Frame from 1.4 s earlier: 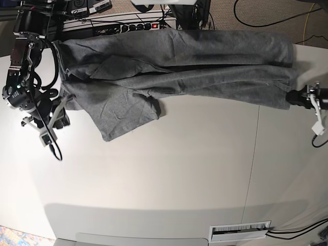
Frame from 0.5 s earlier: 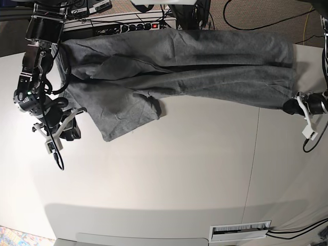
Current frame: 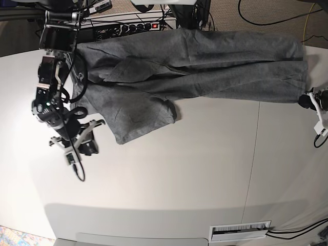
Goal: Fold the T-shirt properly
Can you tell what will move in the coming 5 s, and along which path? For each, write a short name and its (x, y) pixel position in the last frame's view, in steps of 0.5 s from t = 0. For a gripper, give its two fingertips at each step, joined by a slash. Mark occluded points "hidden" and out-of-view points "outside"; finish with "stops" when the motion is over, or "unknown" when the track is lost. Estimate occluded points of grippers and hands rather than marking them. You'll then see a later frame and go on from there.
robot's left gripper: (301, 105)/(300, 105) (300, 105)/(299, 105) (300, 105)/(299, 105) (300, 106)/(299, 106) (300, 106)/(299, 106) (296, 107)/(296, 107) (290, 108)/(290, 108) stops
robot's right gripper: (96, 146)/(90, 148) (116, 142)/(110, 144) (116, 132)/(115, 132) (122, 127)/(122, 127) (105, 95)/(105, 95) (91, 104)/(91, 104) (94, 117)/(87, 121) (102, 132)/(91, 136) (122, 122)/(112, 128) (119, 121)/(109, 127) (121, 119)/(120, 119)

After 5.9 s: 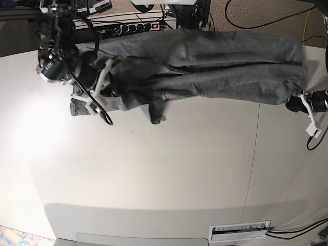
grey T-shirt: (183, 69) (183, 68) (179, 66) (179, 66) (179, 66) (179, 66) (178, 71) (180, 89) stops
robot's left gripper: (289, 108)/(289, 108) (288, 108)/(288, 108) (288, 108)/(288, 108) (289, 108)/(287, 108) (293, 109)/(288, 107) (275, 84)/(272, 83) (261, 97)/(260, 97) (264, 111)/(263, 110) (262, 105)/(260, 104) (291, 99)/(285, 96) (293, 95)/(285, 93)
robot's right gripper: (121, 89)/(120, 90) (99, 66)/(98, 66) (80, 71)/(72, 76) (101, 77)/(94, 82) (113, 70)/(112, 70) (112, 77)/(112, 77) (109, 83)/(109, 83) (103, 108)/(103, 108) stops

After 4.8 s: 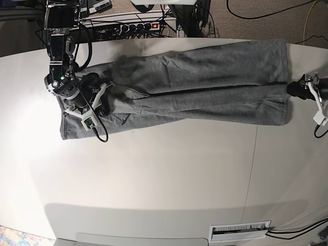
grey T-shirt: (180, 89) (180, 89) (180, 89) (178, 90) (176, 92) (166, 93) (146, 96) (138, 96) (126, 98) stops
robot's left gripper: (296, 96)/(288, 93) (290, 94)/(282, 93) (274, 91)/(268, 91) (267, 86)/(267, 86) (259, 104)/(258, 104) (238, 113)/(238, 112) (199, 109)/(198, 108) (202, 108)/(202, 107) (162, 106)/(161, 106) (155, 121)/(154, 120) (157, 96)/(156, 95)
robot's right gripper: (104, 109)/(103, 109) (104, 108)/(103, 108) (104, 108)/(103, 108) (107, 107)/(107, 107) (124, 108)/(124, 109) (122, 110)/(122, 110) (115, 113)/(115, 114) (97, 109)/(97, 110) (102, 109)/(101, 109) (105, 107)/(104, 107) (105, 108)/(104, 108)

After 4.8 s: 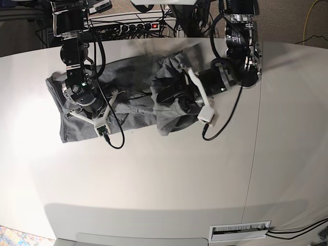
grey T-shirt: (128, 96) (128, 95) (123, 94) (121, 93) (122, 94) (122, 97) (118, 98) (112, 97) (111, 96) (111, 96) (124, 100)
robot's left gripper: (159, 104)/(159, 103) (168, 93)/(167, 92) (126, 84)/(125, 82) (118, 91)/(115, 86) (135, 111)/(133, 108) (169, 122)/(167, 120) (141, 121)/(139, 119) (114, 110)/(107, 98) (140, 113)/(133, 102) (160, 94)/(156, 89) (161, 96)/(161, 95)
robot's right gripper: (104, 107)/(104, 108) (105, 108)/(104, 108) (105, 108)/(105, 108) (105, 109)/(105, 109) (103, 110)/(102, 110) (102, 110)/(102, 110) (100, 110)/(100, 110) (92, 114)/(92, 115) (36, 122)/(36, 122) (17, 123)/(17, 123) (26, 102)/(26, 102)

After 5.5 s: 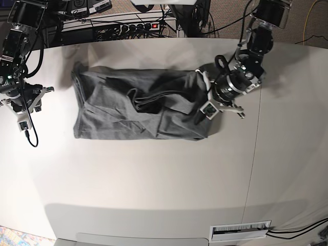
grey T-shirt: (142, 104) (147, 104) (153, 105) (153, 105) (153, 105) (153, 105) (153, 105) (154, 104) (159, 106) (172, 107) (183, 106)
robot's left gripper: (202, 108)/(202, 108) (202, 102)/(202, 102) (166, 96)/(166, 96) (164, 100)/(164, 100) (203, 104)/(202, 104) (206, 102)/(205, 102) (205, 102)/(205, 101) (205, 101)/(204, 101) (199, 98)/(199, 97) (201, 90)/(201, 90) (201, 90)/(201, 90)
robot's right gripper: (38, 103)/(32, 105) (45, 105)/(39, 107) (47, 105)/(41, 107) (59, 111)/(53, 112) (69, 119)/(63, 120) (92, 121)/(80, 121) (103, 118)/(93, 117) (124, 110)/(116, 112) (107, 120)/(106, 120) (145, 125)/(144, 125) (201, 122)/(200, 123)

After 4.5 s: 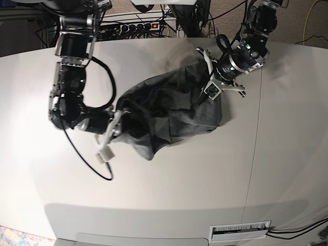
grey T-shirt: (171, 107) (182, 106) (193, 106) (201, 105) (204, 104) (204, 104) (201, 105) (196, 108) (191, 110) (188, 112) (188, 112)
robot's left gripper: (201, 90)/(201, 90) (201, 90)/(201, 90) (208, 93)/(207, 92) (213, 102)/(212, 102) (234, 105)/(234, 104) (236, 94)/(236, 94) (223, 108)/(223, 108) (221, 109)/(220, 109) (221, 110)/(220, 109) (225, 112)/(216, 109) (215, 89)/(203, 83)
robot's right gripper: (140, 126)/(139, 126) (198, 123)/(197, 124) (214, 109)/(210, 114) (228, 108)/(224, 114) (222, 108)/(219, 113) (217, 111)/(214, 116) (222, 107)/(218, 112) (212, 126)/(208, 131) (175, 131)/(171, 136) (159, 123)/(155, 127) (158, 123)/(154, 127)

